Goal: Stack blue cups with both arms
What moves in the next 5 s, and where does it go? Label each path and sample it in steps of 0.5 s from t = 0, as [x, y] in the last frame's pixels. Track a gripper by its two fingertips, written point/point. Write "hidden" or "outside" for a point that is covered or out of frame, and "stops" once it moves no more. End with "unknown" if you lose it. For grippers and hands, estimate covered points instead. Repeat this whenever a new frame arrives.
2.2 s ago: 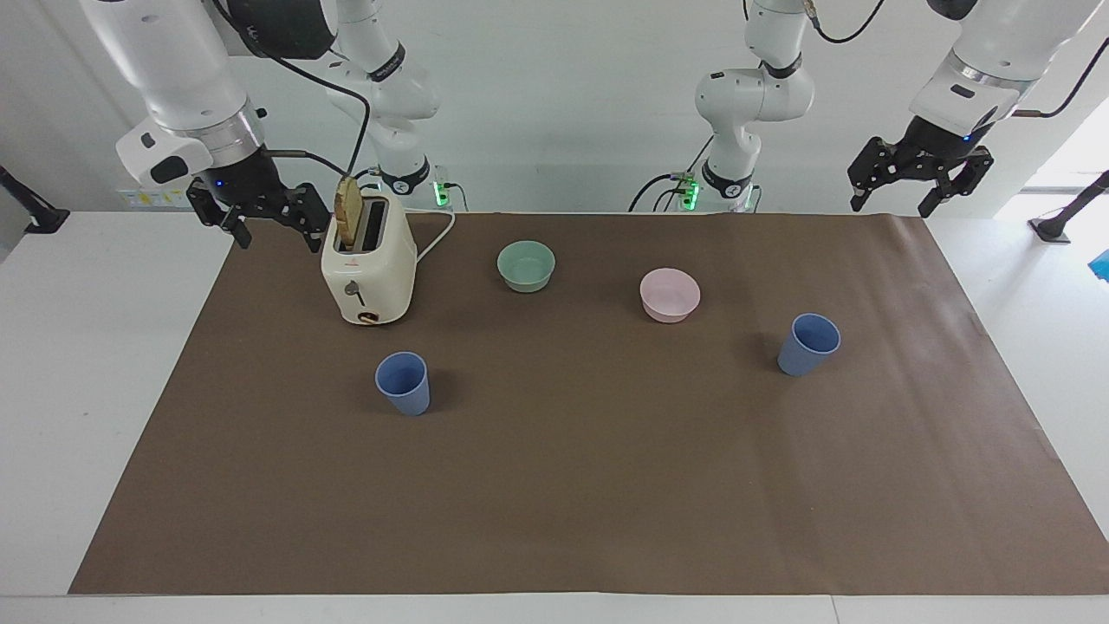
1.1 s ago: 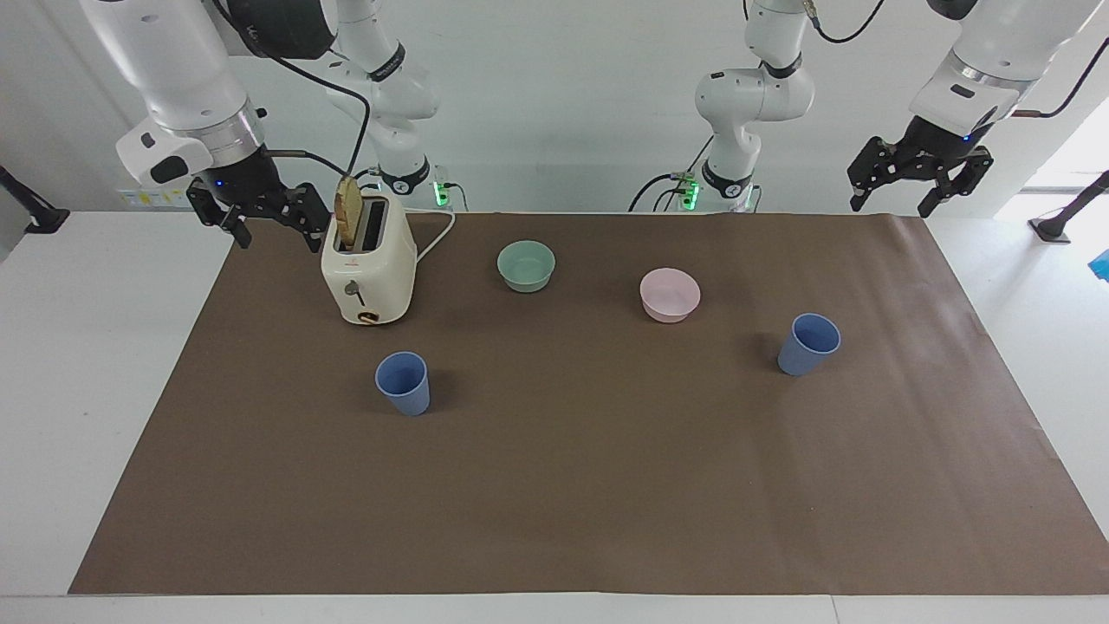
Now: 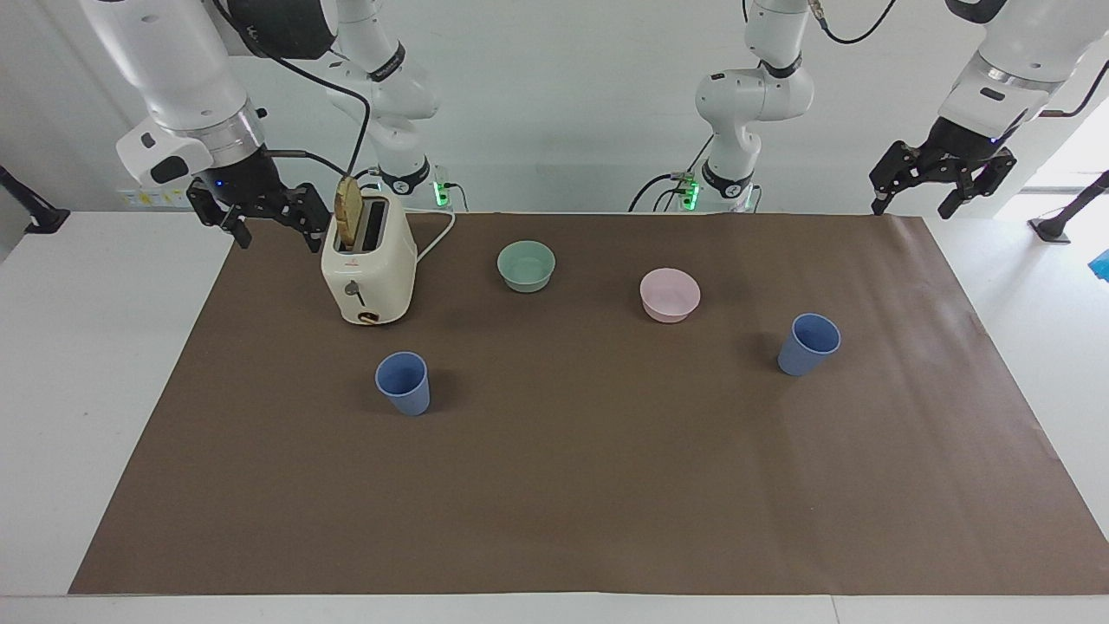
blue cup: [809, 343] [809, 343] [809, 343] [809, 343] [809, 343] [809, 343] [822, 335] [795, 327] [704, 330] [624, 347] [608, 357]
robot's left gripper: [880, 211]/[942, 214] [903, 256]/[963, 255] [881, 300]/[935, 297] [849, 331]/[895, 323] [818, 342]/[859, 332] [818, 342]/[844, 336] [840, 333]/[842, 333] [825, 318]/[827, 318] [729, 320]/[731, 319] [638, 345]/[640, 344] [626, 353]/[628, 352]

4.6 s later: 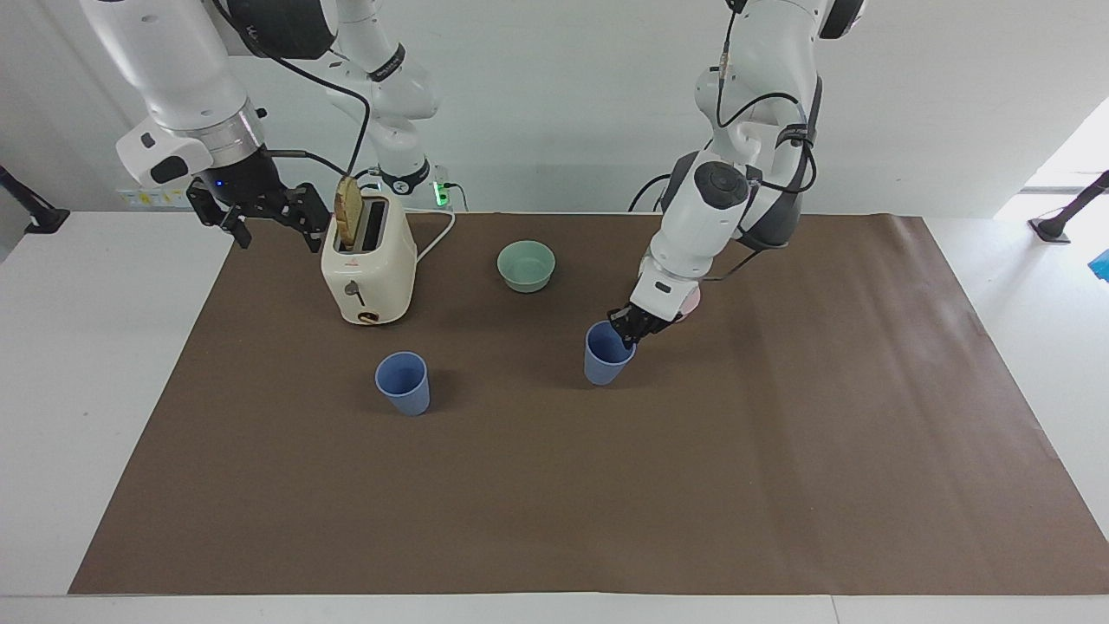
robot's left gripper: [628, 348]/[630, 347] [627, 355]/[629, 354] [628, 359]/[630, 359] [626, 362]/[637, 360] [621, 363]/[660, 356] [728, 315]/[782, 311] [818, 250]/[879, 252] [856, 223]/[919, 225] [863, 217]/[927, 222] [871, 215]/[934, 218] [873, 212]/[937, 215]
robot's right gripper: [249, 243]/[314, 248] [249, 243]/[314, 248] [250, 244]/[315, 248] [258, 251]/[322, 255] [267, 275]/[329, 277] [297, 329]/[353, 330] [313, 356]/[367, 356] [343, 383]/[394, 381] [355, 390]/[399, 387] [381, 391]/[385, 391] [394, 385]/[397, 385]

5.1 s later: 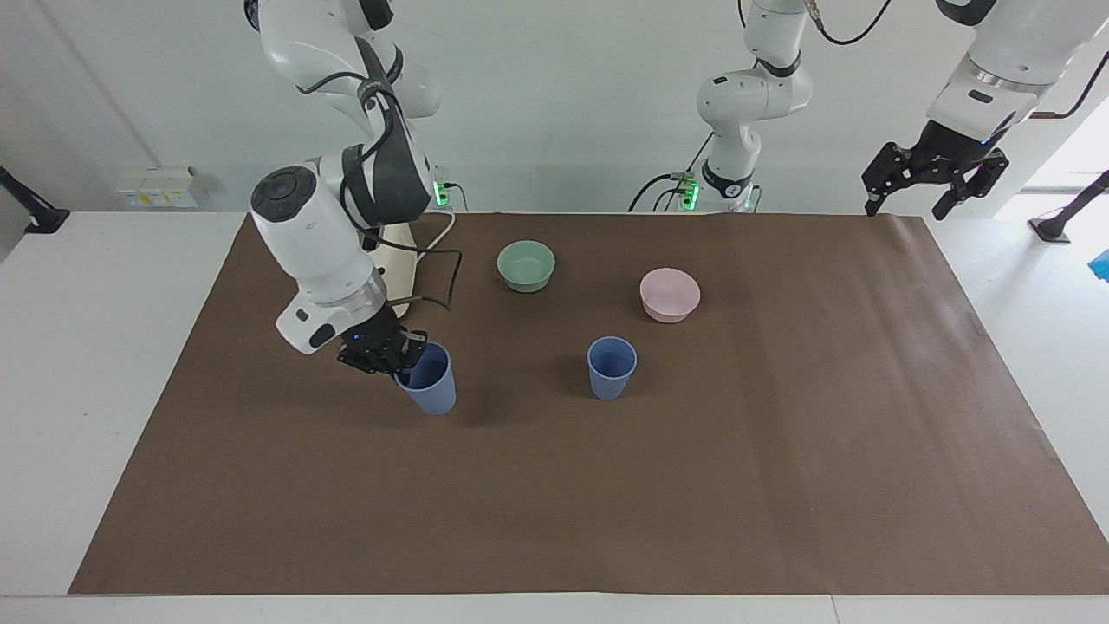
blue cup: [426, 378] [514, 352] [587, 326] [615, 320] [611, 336] [609, 344] [604, 349] [610, 357] stops
robot's right gripper: [401, 381]/[404, 381] [493, 356]/[496, 355] [561, 327]/[564, 327] [588, 322]/[590, 321] [586, 338]/[588, 338] [586, 347]/[588, 347] [578, 352]/[581, 351] [575, 352]/[584, 351] [562, 352]/[595, 349] [504, 365]/[556, 363] [369, 354]/[425, 352]

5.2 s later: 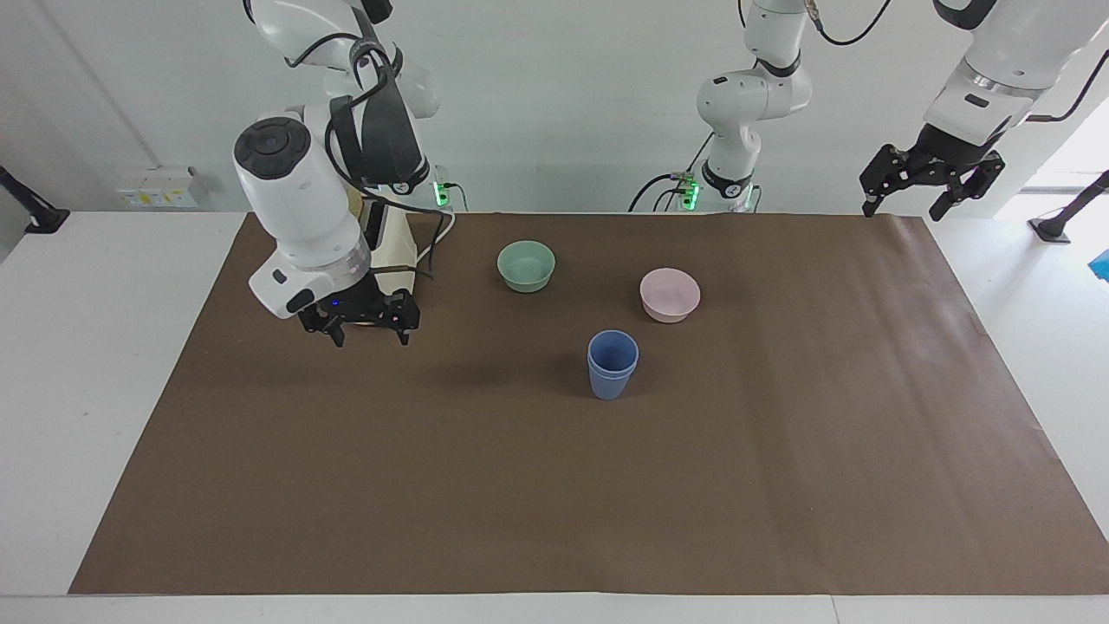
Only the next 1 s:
robot's right gripper: [343, 342]/[402, 340] [281, 295]/[344, 300] [260, 258]/[322, 267]

